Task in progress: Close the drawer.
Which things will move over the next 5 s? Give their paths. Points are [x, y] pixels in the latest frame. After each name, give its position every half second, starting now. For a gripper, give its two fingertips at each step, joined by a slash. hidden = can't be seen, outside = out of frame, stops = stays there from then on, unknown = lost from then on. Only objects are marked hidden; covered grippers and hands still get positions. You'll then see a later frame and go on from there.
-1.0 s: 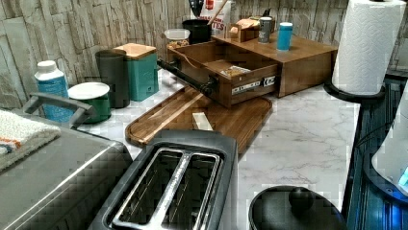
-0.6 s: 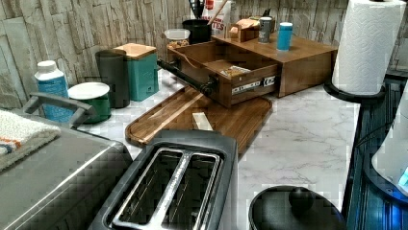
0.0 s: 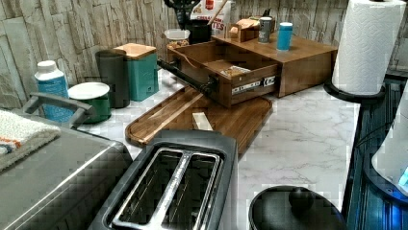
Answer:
wooden drawer with black handle: [221, 72] [221, 72] [221, 72] [221, 72] [221, 72] [222, 71] [233, 68] [249, 64] [265, 60] stops
black robot gripper: [182, 28]/[184, 29] [173, 53]/[176, 54] [173, 71]/[176, 73] [172, 86]/[174, 87] [171, 95]/[173, 96] [173, 88]/[176, 89] [187, 81]/[190, 83] [206, 75]/[209, 76] [225, 69]/[228, 70] [222, 69]/[224, 70] [221, 69]/[224, 71]

